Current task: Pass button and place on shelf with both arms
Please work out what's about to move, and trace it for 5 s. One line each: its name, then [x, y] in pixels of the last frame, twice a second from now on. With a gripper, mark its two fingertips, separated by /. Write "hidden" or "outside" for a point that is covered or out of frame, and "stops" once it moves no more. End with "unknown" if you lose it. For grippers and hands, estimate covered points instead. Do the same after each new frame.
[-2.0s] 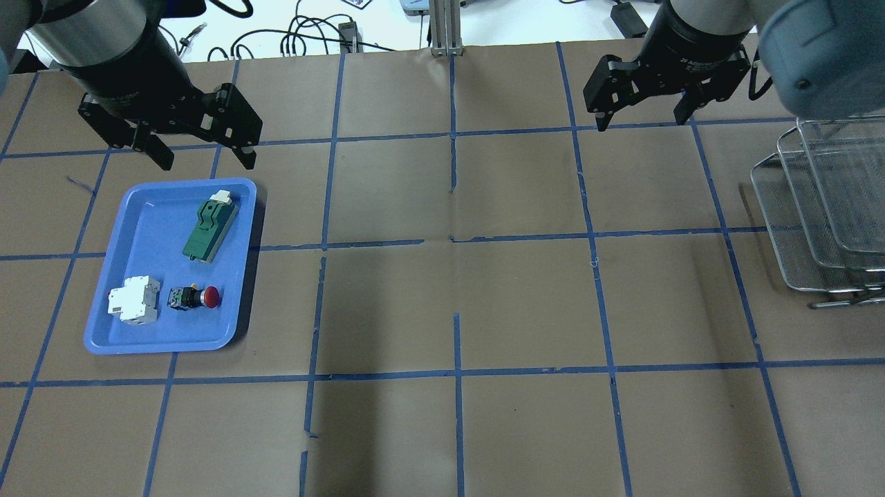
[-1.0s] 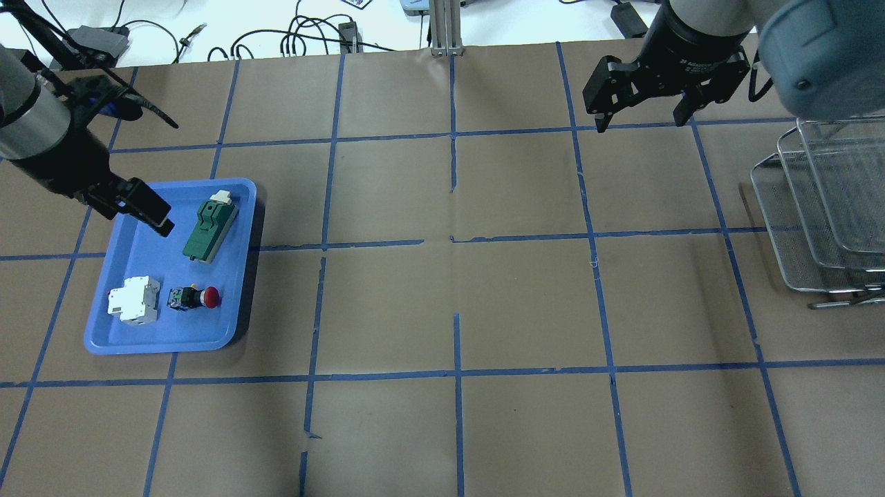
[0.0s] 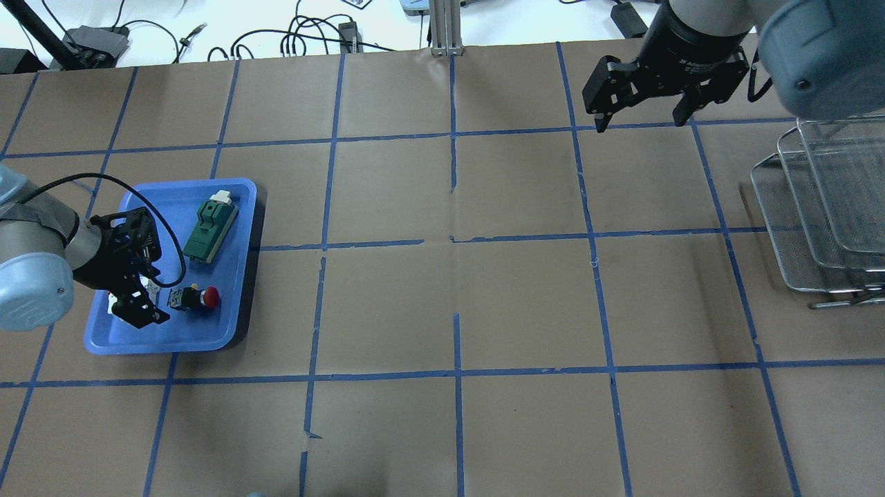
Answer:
red push button with black body: [194, 297] [194, 297] [194, 297] [195, 293] [211, 274] [316, 230] [435, 197] [536, 187] [585, 172] [595, 173] [593, 179]
robot's left gripper: [156, 277]/[165, 318] [170, 277]/[175, 318] [179, 283]/[183, 324] [186, 290]/[186, 319] [199, 271]/[200, 291] [280, 221]/[283, 243] [422, 194]/[429, 218] [518, 194]/[531, 218] [563, 176]/[578, 198] [579, 173]/[592, 199] [573, 183]/[584, 210]
robot's right gripper: [602, 126]/[674, 121] [602, 126]/[674, 121] [601, 126]/[673, 121] [601, 126]/[673, 121] [603, 125]/[675, 120] [651, 110]/[723, 109] [728, 103]/[793, 119] [777, 115]/[821, 144] [747, 128]/[771, 164] [702, 130]/[719, 172] [651, 137]/[671, 176]

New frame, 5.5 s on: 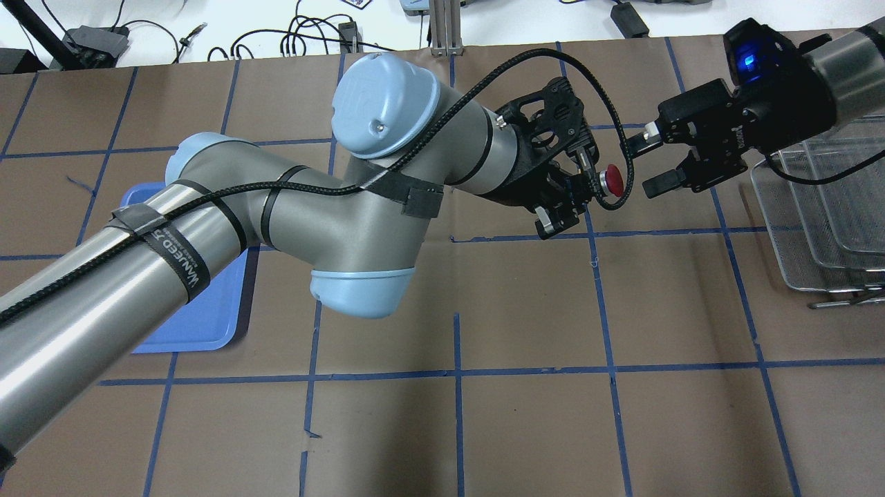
red push button with black body: [592, 184] [592, 184] [592, 184] [592, 184] [617, 181] [685, 174] [795, 164] [876, 161] [882, 179] [875, 173] [871, 168]
robot's left gripper: [569, 184]/[579, 211] [569, 183]/[579, 210] [569, 182]/[580, 209] [569, 181]/[580, 210] [553, 158]/[577, 219] [437, 127]/[470, 175] [275, 145]/[316, 175] [213, 183]/[271, 197] [197, 176]/[264, 175] [203, 173]/[271, 168] [205, 176]/[272, 172]
robot's right gripper: [623, 153]/[645, 189] [606, 164]/[629, 198] [603, 177]/[618, 197] [603, 181]/[613, 195] [608, 179]/[619, 193] [690, 174]/[708, 179] [833, 160]/[859, 155] outside outside outside outside

